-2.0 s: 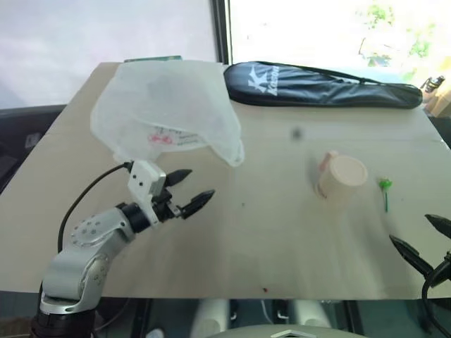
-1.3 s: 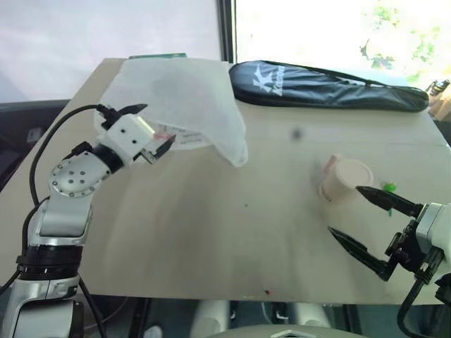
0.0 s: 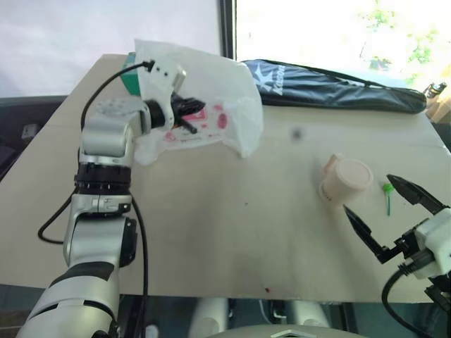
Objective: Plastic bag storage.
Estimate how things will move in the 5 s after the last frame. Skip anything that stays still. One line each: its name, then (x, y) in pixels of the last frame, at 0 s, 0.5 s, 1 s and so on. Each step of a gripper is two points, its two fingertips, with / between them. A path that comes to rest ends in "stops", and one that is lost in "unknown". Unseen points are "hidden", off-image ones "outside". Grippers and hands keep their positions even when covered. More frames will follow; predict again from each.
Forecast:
white plastic bag: (196, 100) (211, 101) (209, 102) (212, 101) (214, 101) (213, 101) (215, 101) (212, 101) (208, 102) (209, 103) (217, 104)
pink cup: (342, 178) (348, 179) (361, 178) (362, 181) (362, 183) (350, 172) (337, 158) (340, 153) (334, 149) (311, 142) (278, 137)
left gripper: (205, 104)/(204, 106) (223, 89)/(221, 93) (220, 92)/(218, 95) (226, 93)/(225, 96) (227, 95)/(225, 99) (229, 94)/(227, 98) (229, 94)/(228, 97) (223, 94)/(221, 97) (223, 91)/(222, 94) (223, 83)/(221, 86) (237, 76)/(235, 80)
right gripper: (343, 204)/(386, 175) (333, 187)/(360, 152) (354, 187)/(379, 152) (350, 194)/(381, 164) (378, 176)/(389, 177) (343, 173)/(366, 176) (317, 161)/(343, 163) (314, 152)/(339, 154) (324, 159)/(348, 161) (303, 157)/(327, 158) (270, 156)/(296, 154)

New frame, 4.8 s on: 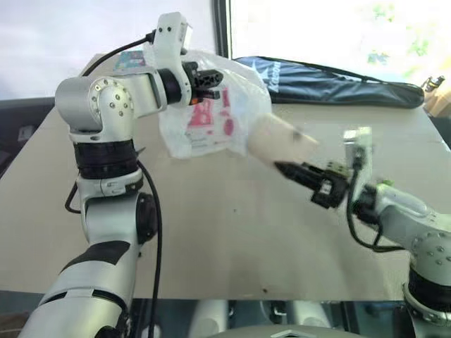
white plastic bag: (210, 101) (228, 109) (247, 116) (238, 116) (237, 115) (242, 115) (246, 114) (246, 114) (242, 112) stops
pink cup: (282, 142) (272, 129) (262, 115) (241, 112) (233, 115) stops
green lollipop: (386, 192) hidden hidden (386, 192) (386, 192) (386, 192) (386, 192) (370, 179) (327, 151) (284, 122) (260, 111)
left gripper: (223, 75)/(222, 78) (257, 79)/(254, 82) (290, 83)/(287, 86) (242, 76)/(257, 91) (213, 90)/(238, 112) (228, 81)/(242, 95) (243, 72)/(246, 79) (247, 68)/(246, 71) (242, 67)/(240, 70) (236, 65)/(234, 69) (239, 69)/(237, 73)
right gripper: (273, 163)/(300, 163) (265, 145)/(290, 140) (256, 127)/(280, 118) (249, 125)/(272, 112) (259, 138)/(283, 125) (307, 162)/(332, 156) (356, 186)/(380, 187) (360, 181)/(378, 181) (318, 151)/(335, 147) (276, 122)/(293, 113) (250, 135)/(270, 116)

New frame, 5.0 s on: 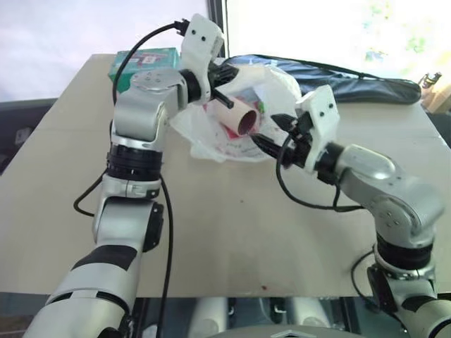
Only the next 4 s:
white plastic bag: (240, 113) (243, 113) (240, 113) (238, 112) (236, 112) (238, 109) (263, 95) (287, 80) (277, 132)
pink cup: (236, 115) (236, 115) (236, 115) (235, 115) (235, 116) (235, 116) (262, 104) (289, 93) (284, 127)
left gripper: (239, 69)/(237, 73) (242, 68)/(240, 71) (236, 69)/(234, 73) (229, 95)/(227, 98) (221, 120)/(220, 124) (214, 134)/(213, 138) (213, 85)/(212, 89) (212, 35)/(212, 39) (219, 127)/(218, 130)
right gripper: (250, 135)/(270, 116) (284, 127)/(300, 113) (296, 115)/(302, 113) (294, 115)/(299, 112) (292, 114)/(297, 111) (293, 111)/(299, 106) (330, 83)/(336, 78) (367, 55)/(372, 50) (355, 168)/(360, 161)

